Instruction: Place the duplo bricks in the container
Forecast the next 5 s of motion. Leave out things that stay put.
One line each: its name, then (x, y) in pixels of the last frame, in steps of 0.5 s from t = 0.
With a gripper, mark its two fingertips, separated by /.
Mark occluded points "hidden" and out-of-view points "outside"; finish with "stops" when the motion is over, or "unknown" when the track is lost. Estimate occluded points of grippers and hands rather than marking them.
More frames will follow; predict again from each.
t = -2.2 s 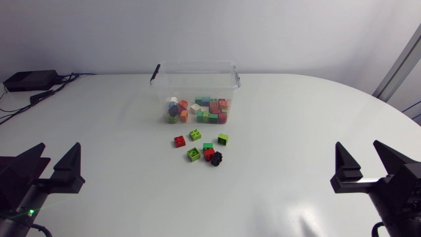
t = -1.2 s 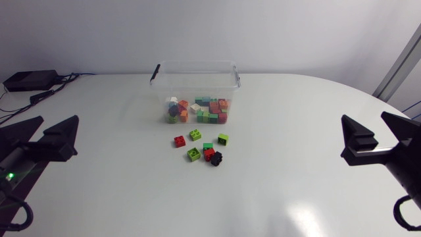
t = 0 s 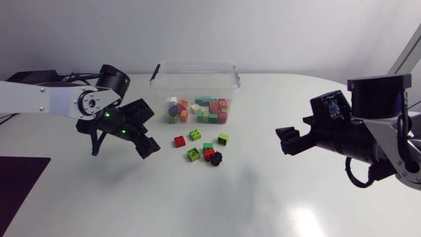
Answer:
red duplo brick: (180, 141) (180, 141) (180, 141) (180, 144) (176, 124) (176, 85) (180, 67) (195, 106) (199, 107) (197, 109) (191, 115)
lime duplo brick: (223, 139) (223, 139) (223, 139) (223, 139) (223, 139) (225, 134) (230, 117) (221, 83) (212, 63) (205, 75) (198, 104)
robot's left gripper: (147, 134)/(160, 153) (170, 135)/(179, 153) (177, 137)/(182, 149) (176, 145)/(178, 151) (172, 125)/(174, 132) (169, 78)/(173, 84) (175, 71)/(182, 75) (162, 67)/(179, 78) (169, 104)/(184, 125) (182, 131)/(194, 153) (184, 142)/(194, 162)
robot's right gripper: (273, 135)/(302, 123) (256, 156)/(273, 136) (242, 150)/(255, 130) (232, 142)/(242, 125) (222, 146)/(229, 133) (221, 145)/(223, 140) (228, 125)/(231, 120) (219, 89)/(222, 84) (208, 77)/(212, 74) (200, 73)/(212, 66) (217, 76)/(237, 63)

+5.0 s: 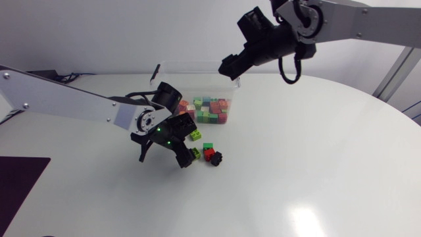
lime duplo brick: (193, 154) (191, 153) (188, 151) (177, 122) (177, 84) (181, 70) (187, 90) (191, 109) (190, 109) (189, 109) hidden
black duplo brick: (216, 159) (216, 159) (216, 159) (216, 159) (216, 160) (220, 139) (218, 102) (207, 77) (198, 88) (198, 107) (198, 107)
robot's left gripper: (184, 142)/(194, 162) (191, 152)/(196, 163) (187, 157)/(191, 164) (173, 126)/(178, 134) (170, 89)/(177, 96) (179, 72)/(186, 77) (171, 71)/(186, 79) (144, 58)/(167, 72) (162, 110)/(177, 131) (180, 132)/(192, 152) (188, 128)/(199, 145)
robot's right gripper: (217, 76)/(237, 63) (223, 126)/(241, 110) (216, 167)/(231, 149) (210, 168)/(223, 151) (214, 165)/(219, 159) (222, 143)/(227, 136) (216, 110)/(222, 104) (203, 80)/(210, 75) (194, 76)/(201, 72) (193, 73)/(214, 62) (218, 116)/(240, 100)

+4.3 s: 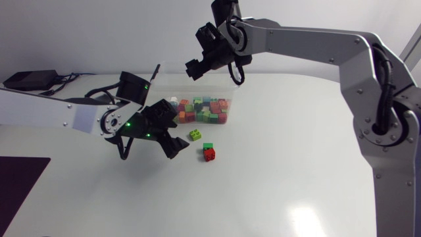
lime duplo brick: (195, 134) (195, 134) (195, 134) (192, 133) (180, 109) (168, 81) (178, 68) (186, 99) stops
red duplo brick: (209, 155) (209, 155) (209, 155) hidden hidden (217, 149) (227, 129) (236, 103) hidden hidden (205, 105)
robot's left gripper: (177, 128)/(189, 149) (186, 128)/(197, 146) (190, 127)/(201, 143) (192, 132)/(196, 139) (168, 113)/(173, 119) (158, 89)/(163, 96) (177, 66)/(183, 71) (179, 64)/(196, 76) (174, 92)/(190, 113) (188, 123)/(198, 147) (202, 130)/(206, 154)
robot's right gripper: (188, 75)/(206, 65) (210, 89)/(233, 75) (213, 142)/(233, 125) (203, 163)/(221, 147) (201, 163)/(218, 152) (207, 161)/(215, 156) (226, 131)/(234, 127) (233, 104)/(241, 101) (220, 74)/(228, 72) (204, 76)/(214, 72) (225, 62)/(250, 54)

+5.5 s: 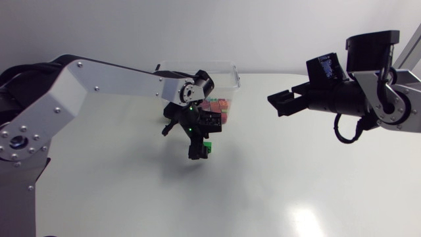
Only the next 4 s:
green duplo brick: (207, 147) (207, 147) (205, 143) (204, 98) (200, 76) (194, 91) (192, 98) stops
robot's left gripper: (207, 140)/(205, 162) (207, 147)/(205, 158) (203, 143)/(202, 150) (200, 97)/(202, 104) (195, 54)/(200, 60) (189, 51)/(196, 55) (169, 49)/(189, 58) (120, 16)/(153, 26) (65, 22)/(109, 30)
robot's right gripper: (265, 101)/(290, 93) (277, 110)/(304, 100) (305, 105)/(339, 96) (323, 118)/(362, 112) (339, 136)/(382, 134) (355, 143)/(399, 146) (351, 144)/(393, 147) (345, 144)/(386, 146) (344, 145)/(386, 146)

